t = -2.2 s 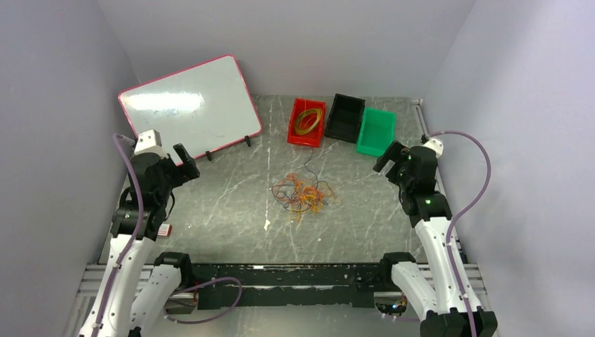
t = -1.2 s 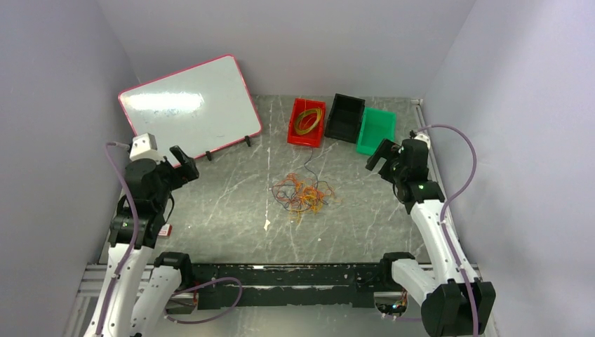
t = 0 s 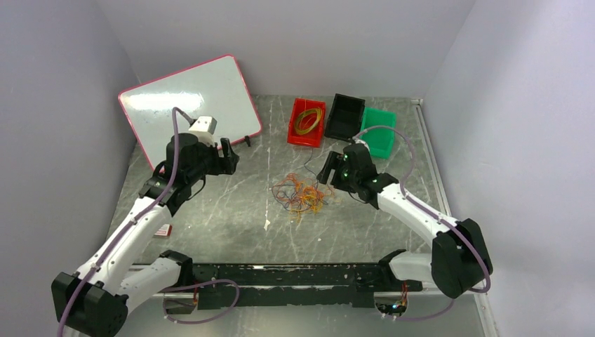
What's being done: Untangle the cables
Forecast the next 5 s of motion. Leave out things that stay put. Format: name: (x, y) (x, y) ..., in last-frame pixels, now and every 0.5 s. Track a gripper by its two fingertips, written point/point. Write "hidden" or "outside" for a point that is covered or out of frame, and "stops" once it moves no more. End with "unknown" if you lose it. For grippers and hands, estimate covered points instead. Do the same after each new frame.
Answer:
purple cable: (300, 188) (300, 188) (300, 188) (299, 189) (299, 190) (298, 185) (298, 183) (299, 182) (301, 181) (306, 176) (308, 167)
robot's left gripper: (216, 154)/(238, 157) (215, 153)/(236, 157) (217, 154)/(236, 158) (217, 155)/(238, 158) (230, 144)/(252, 148) (265, 150)/(277, 163) (281, 164)/(291, 180) (306, 159)/(314, 176) (318, 182)/(320, 186) stops
robot's right gripper: (318, 176)/(336, 182) (311, 175)/(325, 183) (311, 178)/(320, 183) (313, 178)/(313, 178) (309, 163)/(309, 163) (301, 147)/(301, 147) (298, 146)/(298, 146) (296, 145)/(296, 145) (297, 141)/(297, 141) (303, 126)/(303, 126) (307, 108)/(307, 108)

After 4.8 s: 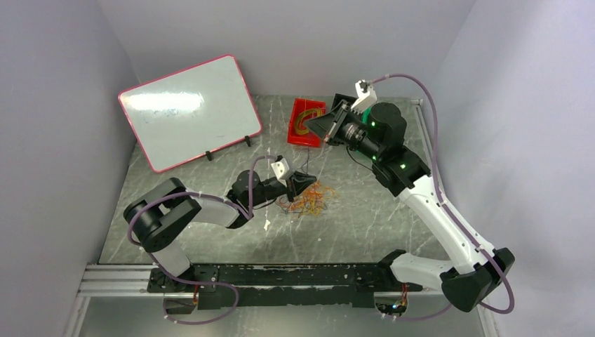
purple cable: (307, 173) (309, 159) (314, 151) (327, 136) (342, 118) (354, 104) (362, 98) (356, 111) (336, 131) (343, 125) (346, 131)
robot's left gripper: (317, 180)/(317, 180) (313, 188)/(314, 191) (310, 187)/(314, 194) (307, 190)/(312, 197) (306, 192)/(310, 199) (306, 194)/(309, 200) (304, 197)/(308, 203) (304, 181)/(311, 193) (300, 161)/(315, 185) (320, 156)/(332, 179) (317, 163)/(317, 164)
robot's right gripper: (305, 121)/(305, 121) (309, 96)/(309, 96) (322, 78)/(322, 78) (344, 59)/(344, 59) (364, 41)/(364, 41) (384, 22)/(384, 22) outside (359, 32)/(359, 32) (326, 65)/(326, 65) (338, 65)/(338, 65) (345, 73)/(345, 73)

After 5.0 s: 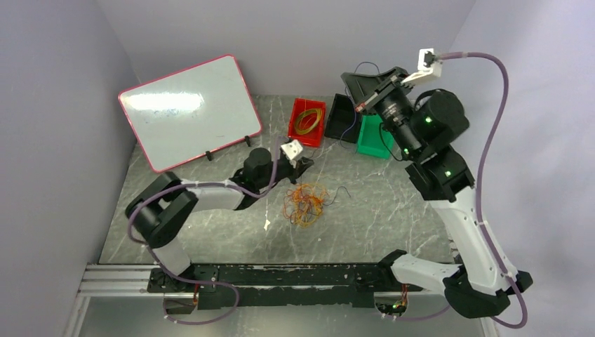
purple cable: (347, 131) (320, 156) (316, 161) (312, 166) (308, 169) (303, 172) (298, 175) (292, 171) (288, 159) (283, 150) (274, 145)
tangle of orange and yellow cables: (305, 205) (291, 197) (291, 201) (292, 206) (292, 207) (291, 205) stops
robot's left gripper: (315, 163)/(315, 163) (307, 173)/(307, 174) (318, 181)/(318, 182) (311, 177)/(311, 177) (306, 172)/(306, 173) (300, 165)/(300, 165) (301, 166)/(301, 167) (302, 152)/(303, 153) (297, 120)/(298, 120) (290, 92)/(291, 92) (280, 79)/(281, 80)
robot's right gripper: (344, 74)/(344, 74) (318, 91)/(321, 92) (311, 89)/(315, 90) (324, 116)/(335, 117) (318, 174)/(330, 173) (295, 188)/(306, 184) (283, 181)/(290, 178) (280, 183)/(287, 180) (284, 194)/(291, 190) (283, 200)/(291, 196) (283, 189)/(293, 183)

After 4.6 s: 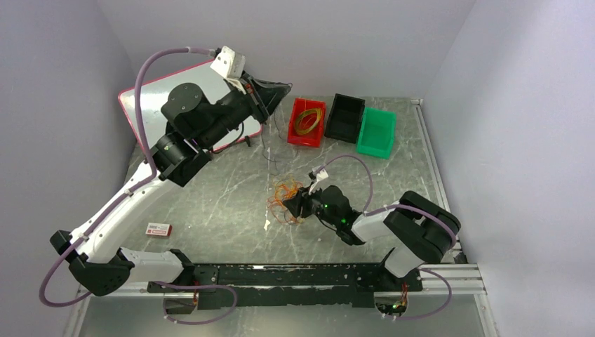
purple cable: (273, 145) (274, 144) (279, 155) (282, 165) (278, 169) (291, 164) (319, 130) (358, 100) (385, 96) (383, 101) (381, 109)
robot's left gripper: (289, 85)/(289, 86) (278, 79)/(278, 79) (282, 111)/(283, 112) (288, 126)/(289, 126) (290, 130)/(290, 131) (286, 125)/(293, 144) (269, 117)/(288, 145) (261, 130)/(283, 151) (258, 132)/(280, 153) stops
robot's right gripper: (283, 201)/(290, 197) (286, 179)/(298, 169) (296, 145)/(312, 130) (285, 138)/(301, 122) (286, 127)/(298, 115) (293, 116)/(293, 116) (345, 74)/(345, 74) (397, 61)/(397, 61) (417, 62)/(417, 62) (417, 64)/(417, 64) (411, 76)/(411, 76)

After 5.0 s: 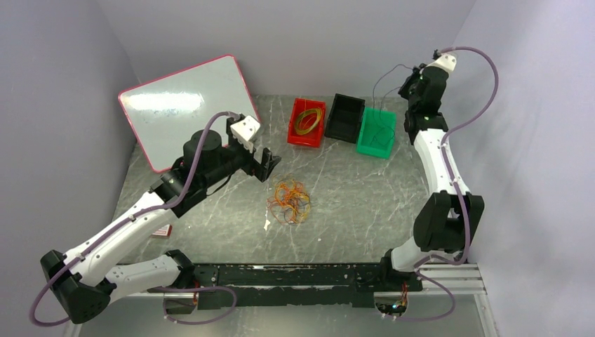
purple cable: (381, 110) (379, 118) (377, 125) (379, 136) (379, 143) stops
robot's left gripper: (258, 136)/(280, 157) (258, 139)/(280, 159) (258, 141)/(280, 161) (260, 143)/(280, 163) (262, 145)/(282, 164) (262, 146)/(282, 164) (262, 146)/(282, 164) (262, 146)/(282, 165) (263, 150)/(282, 168) stops
robot's right gripper: (409, 79)/(409, 79) (399, 93)/(399, 93) (398, 100)/(398, 100) (397, 124)/(397, 124) (390, 137)/(390, 137) (387, 136)/(387, 136) (381, 132)/(388, 136) (384, 123)/(397, 131) (373, 162)/(388, 175) (375, 154)/(380, 171) (376, 156)/(378, 171)

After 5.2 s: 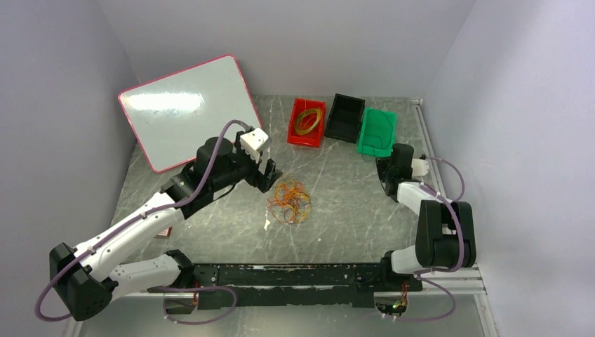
robot's right gripper: (378, 158)/(379, 164) (377, 125)/(377, 125) (374, 128)/(374, 128) (371, 135)/(376, 138) (378, 117)/(389, 126) (384, 95)/(394, 101) (389, 112)/(398, 117) (390, 117)/(399, 120) (391, 113)/(401, 117) (389, 116)/(397, 119) (387, 121)/(395, 124)

